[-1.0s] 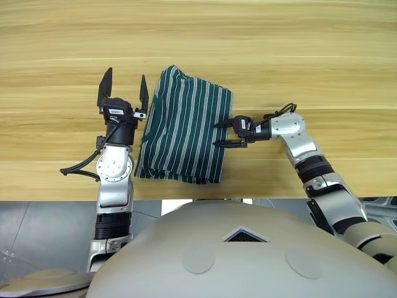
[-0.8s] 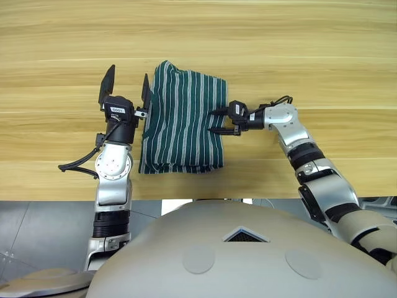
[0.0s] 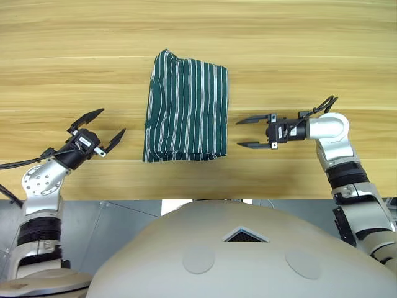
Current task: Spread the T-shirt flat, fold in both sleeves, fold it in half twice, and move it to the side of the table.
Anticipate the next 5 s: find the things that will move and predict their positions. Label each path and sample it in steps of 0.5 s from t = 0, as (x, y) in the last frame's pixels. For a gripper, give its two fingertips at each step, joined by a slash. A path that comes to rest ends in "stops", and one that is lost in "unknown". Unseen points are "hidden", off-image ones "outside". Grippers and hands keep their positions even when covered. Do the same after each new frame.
green striped T-shirt: (187, 109) (187, 109) (187, 109) (188, 110) (191, 115) (203, 127) (204, 117) (202, 113) stops
left gripper: (104, 109)/(126, 128) (134, 119)/(142, 142) (159, 128)/(156, 152) (165, 134)/(160, 146) (168, 148)/(165, 152) (169, 144)/(165, 152) (169, 112)/(167, 119) (168, 97)/(168, 108) (156, 84)/(165, 99) (117, 60)/(140, 72) (63, 29)/(100, 35)
right gripper: (236, 124)/(237, 143) (226, 125)/(227, 146) (218, 129)/(219, 147) (219, 138)/(221, 143) (226, 138)/(228, 144) (244, 141)/(246, 149) (243, 103)/(244, 111) (238, 96)/(236, 107) (240, 76)/(233, 95) (222, 73)/(216, 101) (187, 86)/(190, 122)

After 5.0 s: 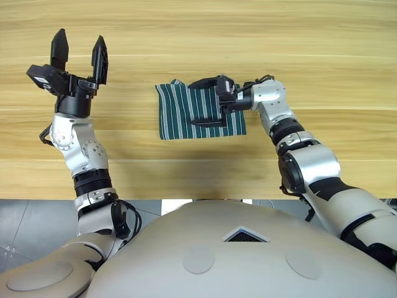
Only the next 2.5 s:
green striped T-shirt: (201, 110) (226, 95) (318, 73) (346, 80) stops
left gripper: (63, 29)/(100, 35) (82, 36)/(118, 44) (86, 41)/(122, 49) (98, 44)/(133, 53) (99, 57)/(133, 61) (100, 67)/(133, 68)
right gripper: (187, 86)/(190, 122) (219, 79)/(210, 106) (326, 56)/(299, 66) (358, 59)/(327, 67) (356, 56)/(320, 58) (355, 53)/(314, 50)

